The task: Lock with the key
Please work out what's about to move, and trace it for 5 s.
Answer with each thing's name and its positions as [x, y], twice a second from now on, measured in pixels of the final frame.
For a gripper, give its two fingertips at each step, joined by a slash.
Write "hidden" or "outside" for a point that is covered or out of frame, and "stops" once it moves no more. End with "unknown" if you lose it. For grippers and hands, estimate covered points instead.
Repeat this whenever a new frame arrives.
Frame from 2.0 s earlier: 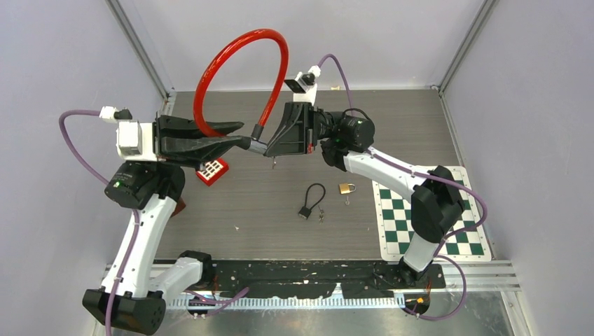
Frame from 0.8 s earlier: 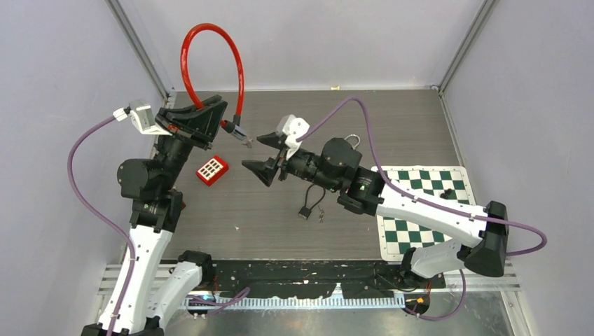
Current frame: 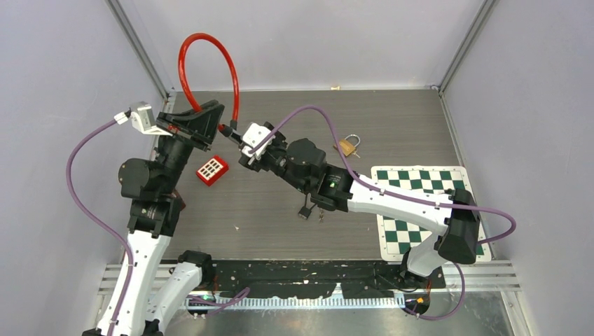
red cable lock: [210, 88] [207, 91] [213, 102] [220, 103] [208, 103] [213, 107] [206, 112] [208, 113] [210, 114] [219, 118] [229, 123]
robot's left gripper: [219, 102]/[221, 103] [219, 102]/[221, 102] [228, 105]/[230, 106] [228, 104]/[229, 105] [211, 103]/[212, 102] [214, 114]/[216, 113] [205, 111]/[209, 108] [216, 116]/[222, 109] [227, 121]/[229, 118] [230, 121]/[231, 120] [235, 124]/[235, 123]
robot's right gripper: [240, 146]/[252, 129] [243, 138]/[243, 137] [245, 151]/[246, 150] [244, 160]/[244, 159] [240, 149]/[241, 148] [246, 151]/[247, 150] [246, 146]/[246, 145] [249, 149]/[249, 148] [251, 147]/[252, 146] [253, 151]/[254, 150] [259, 158]/[259, 157]

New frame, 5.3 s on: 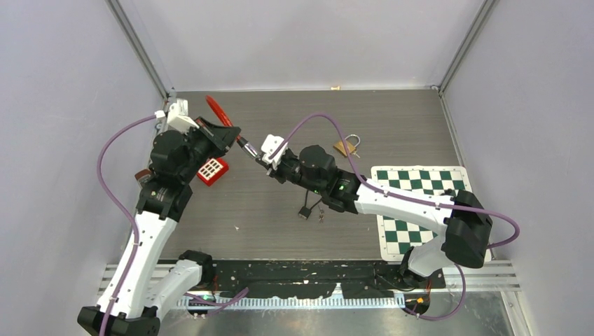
red cable lock: [230, 125] [226, 113] [227, 109] [242, 111] [239, 106] [172, 74] [234, 139] [263, 178] [265, 184] stops
small silver keys: [260, 162] [258, 151] [263, 154] [272, 151] [275, 156] [278, 168] hidden hidden hidden [276, 184] [275, 183]
robot's left gripper: [234, 126]/[234, 125] [233, 115]/[234, 115] [237, 110]/[238, 110] [250, 114]/[251, 115] [230, 98]/[231, 98] [175, 67]/[176, 67] [250, 146]/[251, 146] [269, 190]/[276, 192] [244, 178]/[271, 182] [216, 191]/[244, 187] [203, 196]/[232, 190]
robot's right gripper: [259, 160]/[259, 159] [257, 155]/[257, 153] [258, 153]/[258, 152] [274, 156]/[275, 155] [281, 168]/[281, 167] [285, 182]/[286, 181] [296, 162]/[297, 161] [299, 160]/[300, 159] [283, 167]/[284, 167] [272, 177]/[278, 175] [300, 162]/[322, 160]

